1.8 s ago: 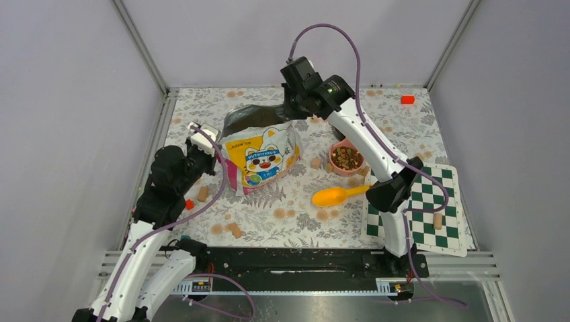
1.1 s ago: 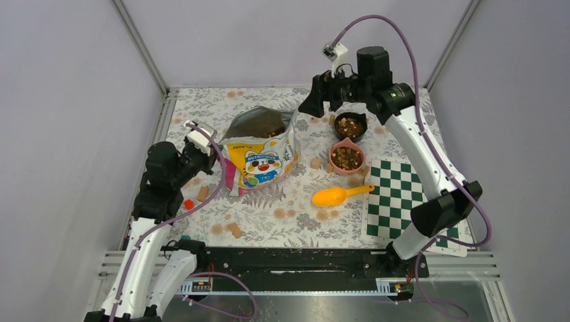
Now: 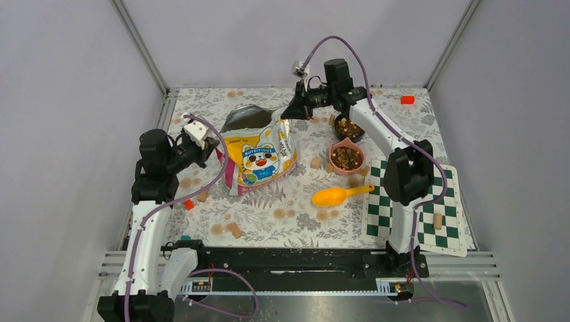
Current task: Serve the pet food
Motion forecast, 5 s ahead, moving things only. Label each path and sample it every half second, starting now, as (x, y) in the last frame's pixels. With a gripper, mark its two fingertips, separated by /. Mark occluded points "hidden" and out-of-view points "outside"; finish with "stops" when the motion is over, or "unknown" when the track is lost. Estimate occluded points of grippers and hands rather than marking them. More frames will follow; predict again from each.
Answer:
robot's left gripper: (219, 140)/(219, 141) (209, 134)/(210, 135) (214, 142)/(214, 142) (204, 120)/(216, 134) (220, 123)/(231, 139) (230, 134)/(230, 134) (223, 135)/(223, 135) (222, 138)/(222, 138) (208, 118)/(218, 130) (228, 119)/(237, 136) (239, 123)/(247, 140)
robot's right gripper: (280, 117)/(280, 117) (289, 113)/(289, 113) (298, 130)/(298, 130) (299, 128)/(304, 115) (293, 136)/(296, 118) (294, 127)/(294, 126) (295, 124)/(295, 124) (297, 129)/(297, 129) (301, 120)/(307, 103) (290, 129)/(295, 109) (289, 131)/(290, 122)

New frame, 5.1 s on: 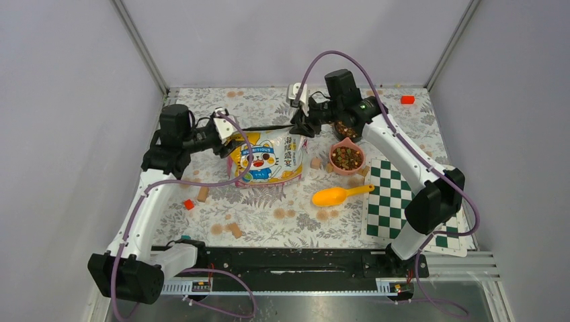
robot's left gripper: (239, 124)/(246, 141) (233, 124)/(239, 140) (231, 130)/(234, 137) (233, 132)/(234, 136) (234, 134)/(234, 134) (237, 133)/(237, 134) (238, 130)/(239, 134) (239, 126)/(241, 133) (245, 128)/(246, 130) (247, 124)/(249, 131) (247, 115)/(253, 127)
robot's right gripper: (289, 132)/(290, 123) (294, 131)/(294, 124) (292, 131)/(292, 124) (292, 133)/(292, 120) (297, 128)/(299, 112) (302, 125)/(307, 107) (303, 128)/(309, 110) (302, 127)/(308, 108) (289, 124)/(297, 106) (286, 126)/(295, 109) (287, 110)/(303, 99)

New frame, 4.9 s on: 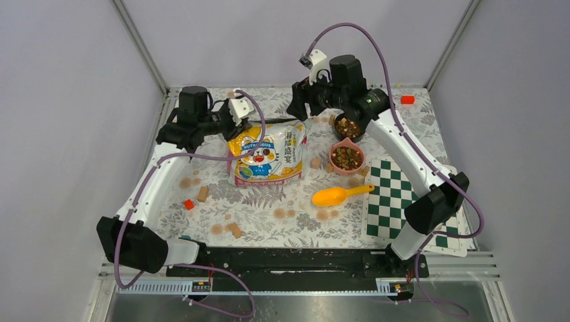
robot's left gripper: (249, 119)/(252, 125) (222, 86)/(246, 107) (241, 104)/(256, 125) (250, 122)/(257, 139) (251, 122)/(254, 130) (251, 125)/(254, 133) (252, 129)/(253, 131) (253, 130)/(254, 133) (258, 131)/(258, 131) stops
robot's right gripper: (287, 111)/(301, 100) (287, 101)/(306, 87) (274, 119)/(280, 109) (276, 139)/(278, 127) (274, 132)/(276, 122) (274, 134)/(275, 127) (275, 129)/(275, 129) (275, 130)/(275, 130) (275, 131)/(275, 129) (262, 133)/(263, 129) (261, 132)/(262, 127)

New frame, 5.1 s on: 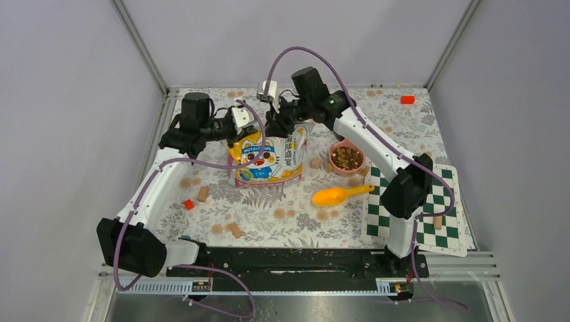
robot's left gripper: (258, 130)/(258, 130) (257, 131)/(257, 131) (257, 130)/(257, 131) (257, 130)/(258, 131) (258, 131)/(258, 131) (258, 130)/(258, 131) (258, 130)/(258, 131) (257, 128)/(258, 132) (263, 121)/(266, 133) (272, 112)/(277, 128) (253, 94)/(269, 107)
robot's right gripper: (264, 135)/(265, 128) (272, 130)/(272, 130) (278, 130)/(279, 127) (284, 130)/(285, 128) (291, 130)/(291, 127) (298, 128)/(298, 125) (307, 127)/(308, 123) (312, 127)/(313, 124) (308, 132)/(311, 123) (293, 115)/(305, 102) (294, 106)/(315, 92)

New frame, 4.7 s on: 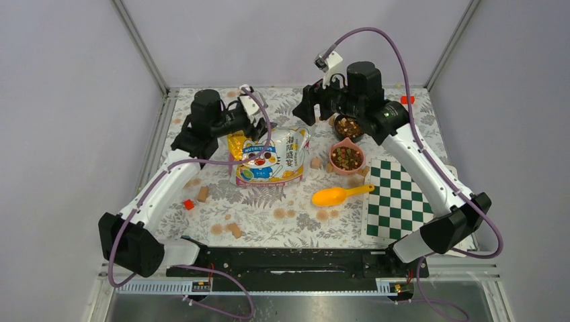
robot's left gripper: (268, 106)/(277, 123) (232, 80)/(257, 92) (249, 108)/(258, 122) (259, 120)/(261, 131) (260, 128)/(261, 133) (260, 128)/(260, 129) (250, 128)/(250, 129) (243, 128)/(243, 129) (234, 126)/(235, 128) stops
robot's right gripper: (293, 111)/(309, 99) (290, 105)/(310, 90) (271, 128)/(278, 115) (270, 129)/(273, 120) (270, 131)/(271, 126) (270, 131)/(270, 131) (270, 130)/(270, 130) (270, 129)/(270, 129) (270, 128)/(270, 128) (272, 127)/(272, 127) (278, 128)/(278, 128)

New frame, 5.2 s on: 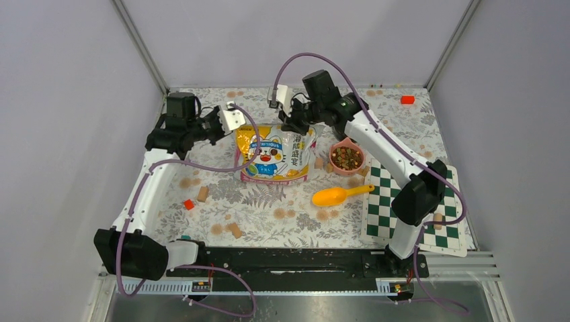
yellow and white pet food bag: (274, 153) (268, 152) (270, 152) (271, 152) (270, 151) (267, 151) (264, 150) (263, 149) (263, 150) (268, 152) (268, 152)
robot's left gripper: (233, 125)/(233, 125) (227, 127)/(227, 128) (247, 123)/(248, 129) (253, 123)/(255, 128) (249, 127)/(249, 127) (237, 126)/(238, 127) (232, 125)/(232, 126) (229, 125)/(230, 125) (229, 126)/(229, 127) (244, 125)/(246, 129) (273, 125)/(275, 133)
robot's right gripper: (285, 128)/(285, 128) (283, 123)/(286, 115) (259, 126)/(260, 119) (259, 125)/(259, 125) (259, 127)/(259, 127) (282, 122)/(282, 121) (295, 117)/(295, 117) (302, 115)/(302, 115) (306, 116)/(306, 116) (310, 120)/(310, 120) (301, 122)/(302, 119)

